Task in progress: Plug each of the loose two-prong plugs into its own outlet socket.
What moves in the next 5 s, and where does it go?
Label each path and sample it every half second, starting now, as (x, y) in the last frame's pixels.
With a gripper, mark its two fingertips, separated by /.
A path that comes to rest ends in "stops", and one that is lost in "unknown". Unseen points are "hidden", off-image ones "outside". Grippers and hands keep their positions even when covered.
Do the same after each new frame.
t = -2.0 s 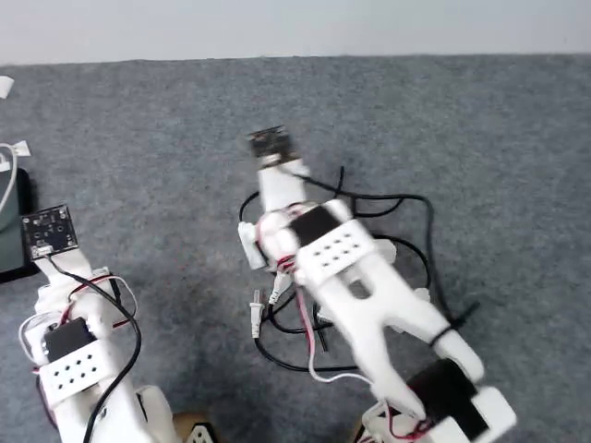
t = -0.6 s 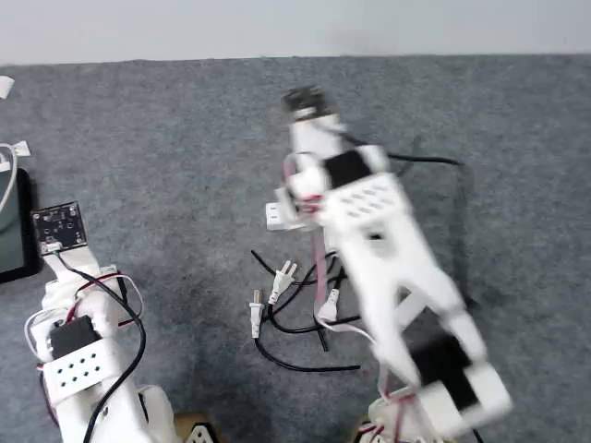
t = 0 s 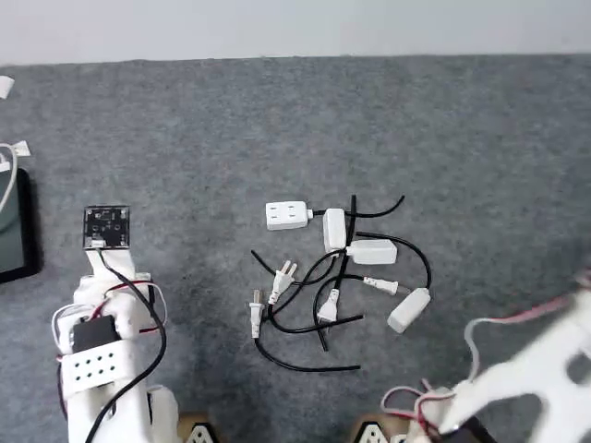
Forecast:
white outlet socket with black cord: (372, 251) (372, 251) (372, 251) (372, 251) (372, 251) (374, 250) (382, 246) (390, 242) (402, 236) (413, 230) (413, 232)
white two-prong plug with black cord: (257, 317) (257, 317) (257, 317) (257, 317) (257, 317) (258, 314) (264, 302) (270, 289) (282, 271) (303, 251) (313, 246)
white two-prong plug with curved cord: (282, 283) (282, 283) (282, 283) (282, 283) (282, 283) (282, 283) (283, 280) (284, 278) (286, 274) (290, 271) (291, 269)
left gripper: (132, 303)/(147, 303) (136, 304)/(150, 304) (142, 305)/(157, 305) (201, 309)/(216, 317) (248, 312)/(268, 330) (249, 310)/(282, 339) (256, 298)/(282, 319) (263, 287)/(282, 299) (276, 269)/(291, 276) (295, 248)/(313, 255) (313, 275)/(342, 299)
right gripper: outside outside outside outside (464, 294)/(480, 300) (464, 295)/(480, 300) (464, 295)/(479, 301) (463, 296)/(479, 301) (463, 296)/(478, 302) (463, 296)/(478, 302) (477, 303)/(492, 311)

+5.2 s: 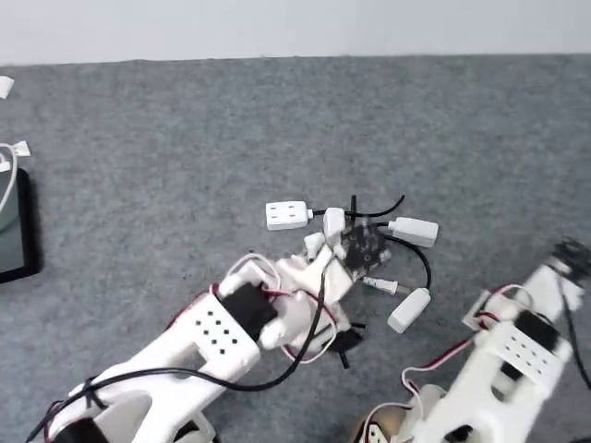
white outlet socket with curved cord: (409, 309) hidden hidden hidden hidden hidden (258, 282) (253, 287) (246, 294) (245, 295) (237, 294)
left gripper: (322, 304)/(357, 341) (372, 299)/(399, 345) (397, 296)/(421, 342) (400, 295)/(420, 328) (369, 291)/(388, 314) (317, 285)/(341, 304) (265, 278)/(293, 295) (239, 280)/(276, 293) (231, 286)/(278, 297) (241, 295)/(278, 309) (233, 294)/(263, 310)
right gripper: (489, 309)/(503, 318) (516, 339)/(526, 351) (521, 346)/(531, 360) (509, 339)/(520, 351) (502, 335)/(513, 346) (500, 333)/(512, 344) stops

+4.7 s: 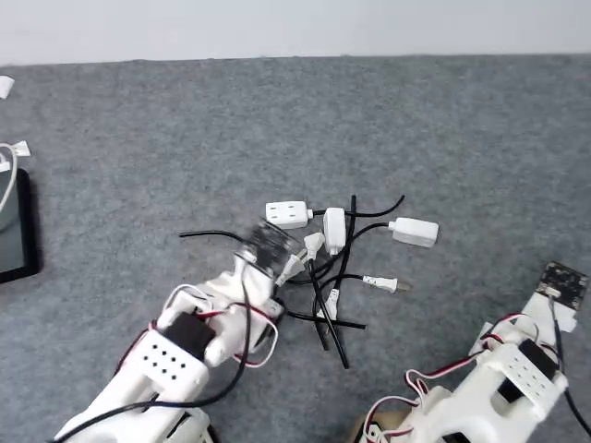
white outlet socket with curved cord: (246, 295) (231, 293) (217, 290) (217, 290) (216, 290) (209, 289) (206, 295) (209, 302) (208, 306) stops
left gripper: (247, 299)/(278, 315) (224, 291)/(253, 307) (201, 285)/(231, 296) (194, 283)/(235, 298) (196, 281)/(232, 298) (196, 278)/(225, 297) (194, 283)/(219, 298) (195, 290)/(223, 301) (187, 295)/(234, 314) (170, 283)/(210, 294) (183, 257)/(214, 264)

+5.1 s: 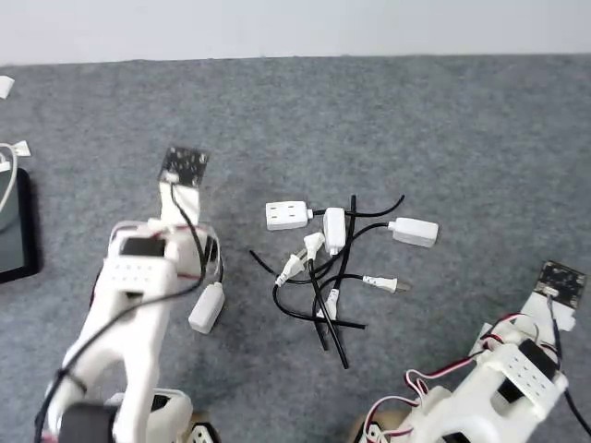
white outlet socket with curved cord: (207, 306) (207, 306) (207, 306) (207, 306) (209, 305) (211, 304) (207, 308) (190, 315) (190, 311) (207, 300) (228, 295)
left gripper: (186, 252)/(215, 258) (172, 244)/(204, 250) (159, 236)/(193, 242) (150, 230)/(185, 237) (164, 233)/(190, 240) (177, 236)/(196, 244) (204, 287)/(234, 305) (186, 297)/(213, 312) (185, 293)/(212, 309) (198, 279)/(226, 289) (215, 276)/(247, 282)

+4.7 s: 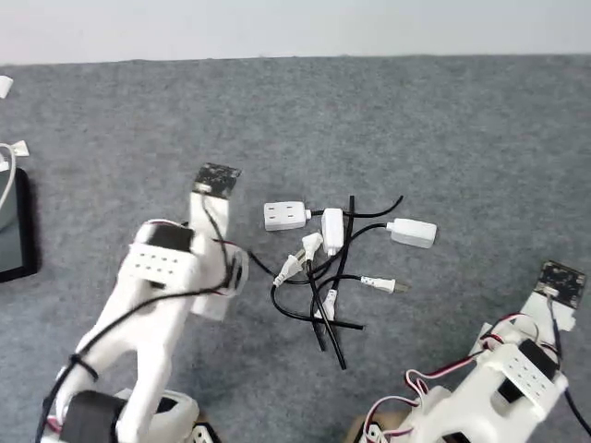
white outlet socket with curved cord: (213, 295) (237, 295) (257, 294) (257, 294) (257, 294) (257, 294) (244, 292) (230, 289) (221, 288) (213, 291) (204, 294)
left gripper: (203, 273)/(232, 281) (223, 278)/(256, 283) (236, 278)/(275, 282) (226, 255)/(269, 264) (248, 275)/(274, 292) (247, 281)/(273, 298) (234, 277)/(261, 293) (222, 272)/(248, 289) (213, 270)/(239, 286) (205, 272)/(231, 289) (197, 276)/(222, 292)
right gripper: (497, 330)/(510, 341) (497, 330)/(510, 341) (496, 331)/(509, 341) (494, 332)/(507, 342) (494, 332)/(507, 342) (494, 332)/(507, 342) (489, 326)/(503, 335) (485, 319)/(500, 328) (439, 308)/(456, 310) (348, 291)/(369, 283) (304, 282)/(330, 273)

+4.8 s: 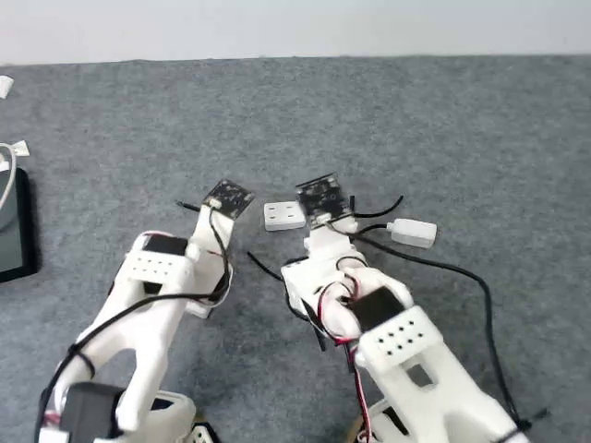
white two-prong plug with black cord: (316, 248) (316, 248) (316, 248) (319, 251) (323, 255) (327, 259) (326, 268) stops
white two-prong plug with curved cord: (299, 273) (299, 273) (299, 273) hidden hidden hidden (483, 297) (489, 321) (493, 337) hidden hidden
right gripper: (308, 282)/(333, 273) (298, 281)/(324, 272) (288, 280)/(315, 270) (298, 281)/(321, 272) (314, 284)/(332, 275) (329, 286)/(343, 278) (434, 291)/(450, 291) (524, 318)/(539, 329) (542, 345)/(554, 360) (508, 353)/(517, 358) (466, 351)/(473, 342)

